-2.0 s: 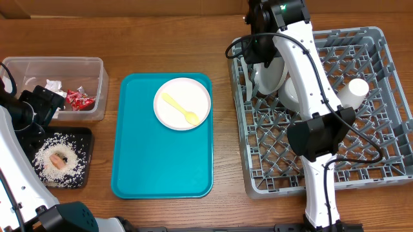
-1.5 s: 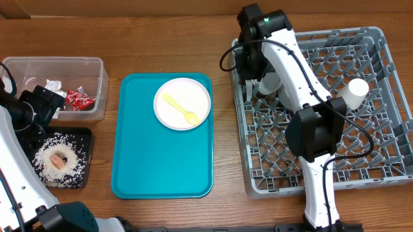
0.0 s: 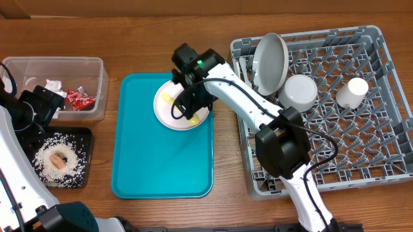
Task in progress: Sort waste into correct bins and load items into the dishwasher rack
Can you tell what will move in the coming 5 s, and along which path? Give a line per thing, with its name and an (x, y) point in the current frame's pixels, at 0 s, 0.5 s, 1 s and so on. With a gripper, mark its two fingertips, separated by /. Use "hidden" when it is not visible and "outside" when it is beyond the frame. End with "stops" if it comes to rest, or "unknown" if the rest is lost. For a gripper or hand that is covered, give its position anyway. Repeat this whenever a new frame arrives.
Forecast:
yellow plastic spoon: (181, 109) (181, 112) (180, 113) (181, 111) (183, 110) hidden (252, 72) (245, 81) (243, 81) hidden (242, 81)
robot's right gripper: (187, 117)/(206, 102) (188, 126)/(204, 114) (190, 123)/(197, 118) (189, 125)/(189, 124) (192, 123)/(192, 123) (217, 84)/(217, 83) (251, 75)/(252, 75) (248, 86)/(253, 86) (237, 90)/(248, 88) (203, 101)/(219, 100) (186, 109)/(216, 114)

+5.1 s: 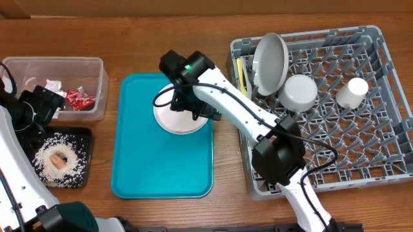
pale pink plate: (182, 108) (181, 107) (176, 109) (183, 107) (232, 86) (271, 95) (297, 114) (297, 115) (289, 121) (285, 122) (284, 122)
robot's right gripper: (185, 112)/(215, 118) (184, 126)/(210, 135) (190, 131)/(192, 131) (210, 119)/(210, 119) (279, 94)/(279, 94) (329, 117)/(329, 117) (333, 134)/(333, 134) (331, 129)/(331, 129) (324, 132)/(324, 132) (305, 132)/(319, 135) (273, 121)/(312, 131)

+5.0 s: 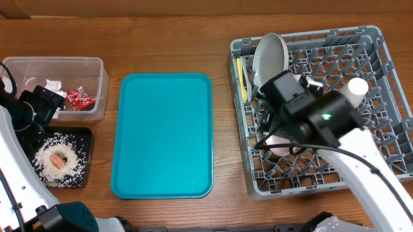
robot's right gripper: (273, 121)/(312, 131) (337, 125)/(380, 147) (369, 147)/(408, 172) (365, 148)/(404, 172) (370, 138)/(406, 162) (306, 125)/(340, 126) (301, 128)/(335, 124) (296, 132)/(332, 128) stops

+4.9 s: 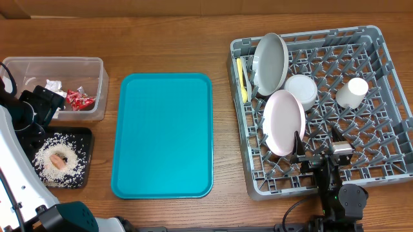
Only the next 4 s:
robot's left gripper: (43, 143)/(62, 108) (60, 134)/(84, 102) (86, 120)/(115, 99) (108, 122)/(140, 117) (107, 134)/(138, 129) (105, 139)/(137, 134) stops

